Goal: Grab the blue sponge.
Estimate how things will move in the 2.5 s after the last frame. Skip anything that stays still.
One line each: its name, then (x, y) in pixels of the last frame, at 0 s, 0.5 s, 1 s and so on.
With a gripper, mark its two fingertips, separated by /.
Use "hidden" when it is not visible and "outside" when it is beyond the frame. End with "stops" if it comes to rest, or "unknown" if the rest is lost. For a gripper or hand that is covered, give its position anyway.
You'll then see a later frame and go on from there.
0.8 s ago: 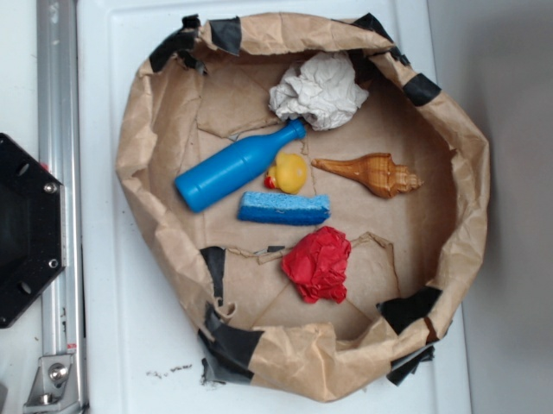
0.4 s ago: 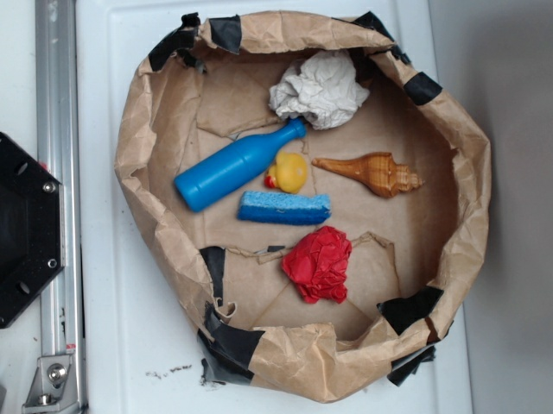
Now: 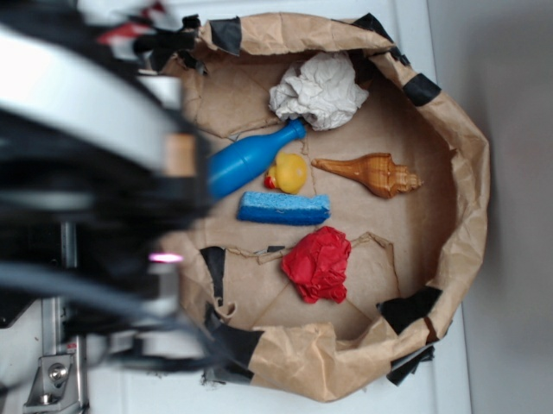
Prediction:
blue sponge: (284, 209) (284, 213) (284, 217) (278, 210) (266, 197) (257, 186)
red crumpled paper: (318, 265) (331, 267) (343, 270) (347, 272) (345, 274) (344, 275)
white crumpled paper: (319, 91) (324, 94) (330, 97) hidden hidden hidden
black robot gripper: (130, 142)/(125, 246) (195, 158)/(191, 243) (261, 173)/(256, 241) (281, 176)/(276, 231) (270, 170)/(266, 217) (262, 165)/(258, 206)

